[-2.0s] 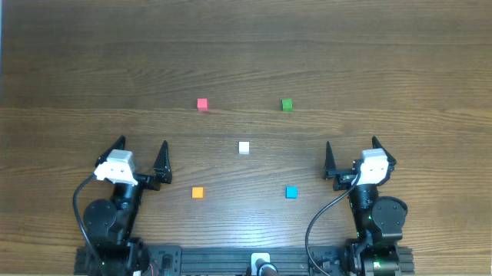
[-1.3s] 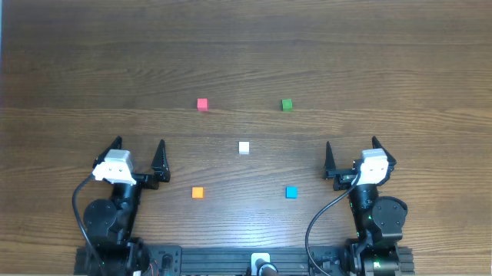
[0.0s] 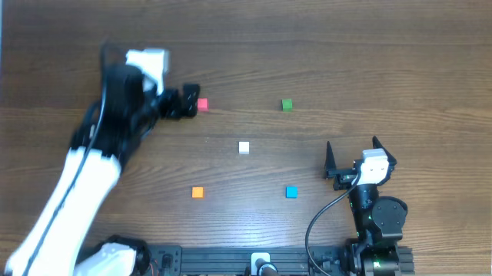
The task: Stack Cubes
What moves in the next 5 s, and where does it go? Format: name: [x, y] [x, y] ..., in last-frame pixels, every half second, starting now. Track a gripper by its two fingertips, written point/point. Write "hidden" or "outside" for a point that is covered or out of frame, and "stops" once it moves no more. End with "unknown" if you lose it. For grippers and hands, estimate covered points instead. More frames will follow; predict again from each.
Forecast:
robot's left gripper: [156, 85]/[194, 88] [186, 95]/[219, 90] [188, 104]/[217, 102] [190, 105]/[212, 104] [195, 104]/[209, 103] [199, 103]/[206, 103] [211, 106]/[219, 106] [249, 132]/[258, 132] [243, 133]/[251, 133] [242, 140]/[250, 139] [239, 144]/[247, 143]

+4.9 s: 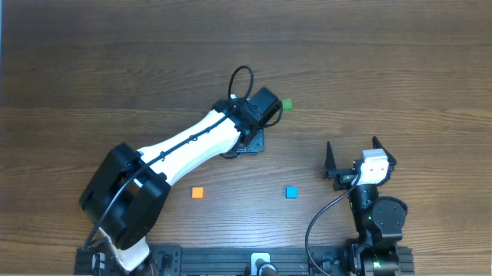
robot's left gripper: [240, 143]/[248, 142] [239, 143]/[247, 143] [241, 142]/[248, 141] [240, 142]/[248, 141] [238, 143]/[248, 143] [229, 143]/[259, 141] [195, 159]/[234, 156] [185, 185]/[215, 182] [191, 189]/[211, 188] [197, 189]/[205, 189] [216, 155]/[224, 154]

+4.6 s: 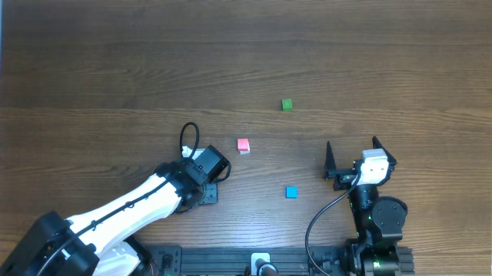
robot's left gripper: [197, 189]/[205, 189] [224, 142]/[233, 141] [240, 132]/[249, 132] [239, 136]/[247, 135] [240, 140]/[248, 139] [239, 139]/[248, 139] [238, 139]/[249, 139] [233, 135]/[261, 133] [177, 57]/[211, 42] [90, 99]/[124, 89] [109, 128]/[145, 130]

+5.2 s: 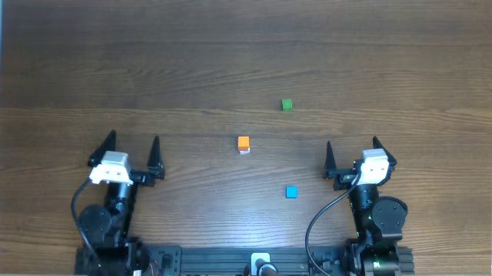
robot's right gripper: [331, 143]/[372, 139] [331, 143]/[372, 139] [331, 143]/[372, 139] [330, 140]/[372, 134] [334, 108]/[383, 95] [276, 84]/[314, 75] [266, 97]/[301, 96] [275, 103]/[306, 103] [276, 106]/[301, 105] [281, 106]/[293, 106] [284, 106]/[291, 106]

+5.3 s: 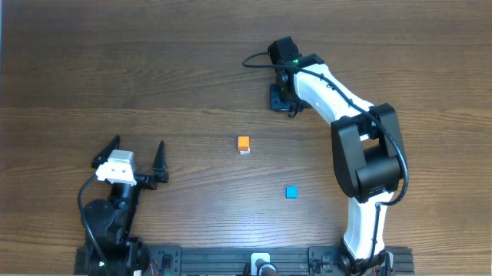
robot's right gripper: [284, 106]/[289, 106] [276, 104]/[281, 103] [242, 137]/[247, 136] [245, 142]/[250, 141] [242, 140]/[247, 139] [242, 140]/[247, 140] [241, 138]/[247, 138] [242, 137]/[247, 137] [242, 138]/[247, 138] [229, 140]/[261, 138] [227, 140]/[264, 137]

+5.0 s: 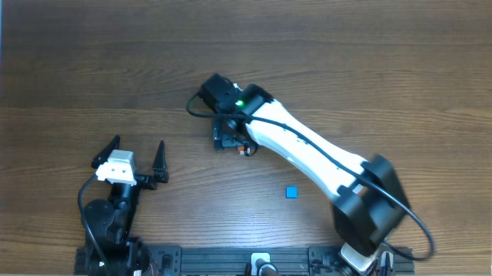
robot's right gripper: [227, 140]/[264, 137] [270, 162]/[313, 157] [276, 194]/[313, 194] [272, 193]/[306, 194] [282, 193]/[297, 193] [287, 192]/[292, 193] [275, 165]/[280, 165] [252, 128]/[258, 128] [243, 134]/[249, 133] stops

